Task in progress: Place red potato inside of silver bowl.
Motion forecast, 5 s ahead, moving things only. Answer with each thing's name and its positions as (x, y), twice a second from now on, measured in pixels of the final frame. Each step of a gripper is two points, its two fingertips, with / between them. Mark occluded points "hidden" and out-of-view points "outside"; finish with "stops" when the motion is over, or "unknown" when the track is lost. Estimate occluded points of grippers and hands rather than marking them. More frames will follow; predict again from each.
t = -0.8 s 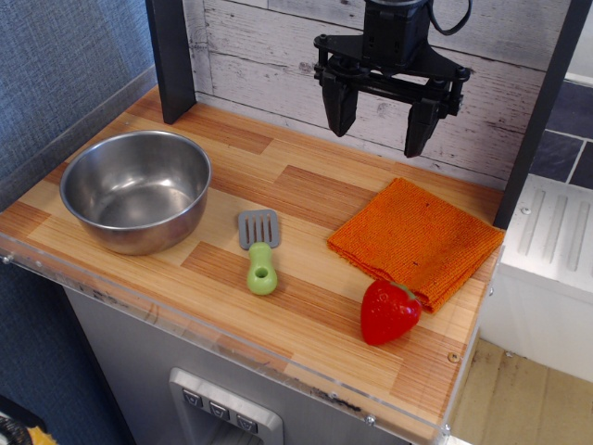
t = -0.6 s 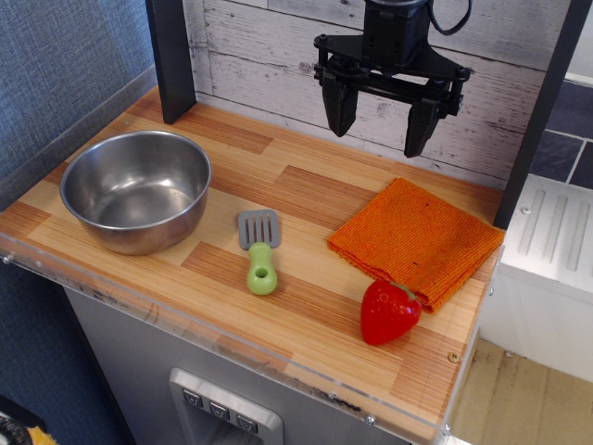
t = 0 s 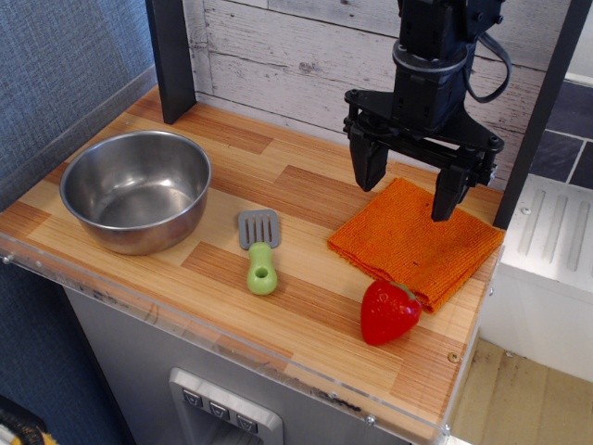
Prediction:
red toy strawberry: (388, 312) (389, 313) (390, 313) (391, 314) (393, 314) (385, 293) (344, 241) (259, 192) (183, 173) (146, 181) (139, 192)
black robot gripper: (367, 190)/(438, 221) (373, 222)/(442, 261) (370, 248)/(435, 288) (368, 274)/(427, 315) (365, 300)/(420, 341) (355, 279)/(413, 320) (313, 229)/(374, 265) (230, 184)/(291, 210) (154, 169)/(214, 186) (118, 178)/(177, 191) (111, 192)/(170, 199)

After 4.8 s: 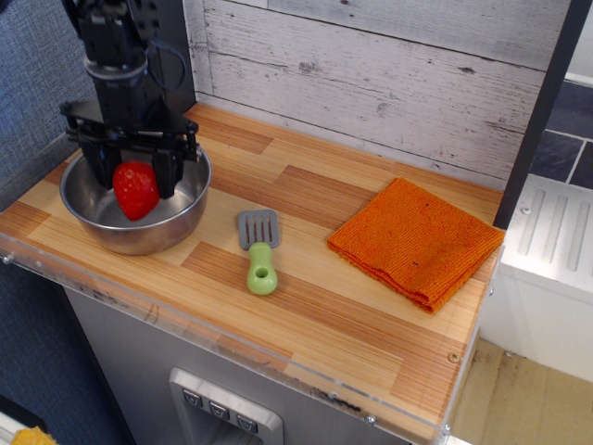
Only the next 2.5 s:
red toy strawberry: (136, 189) (144, 196) (151, 202) (158, 207) stops
black robot gripper: (108, 188)/(167, 197) (115, 196)/(174, 201) (122, 205)/(182, 205) (126, 212)/(188, 208) (113, 170)/(180, 169) (98, 116)/(172, 119)

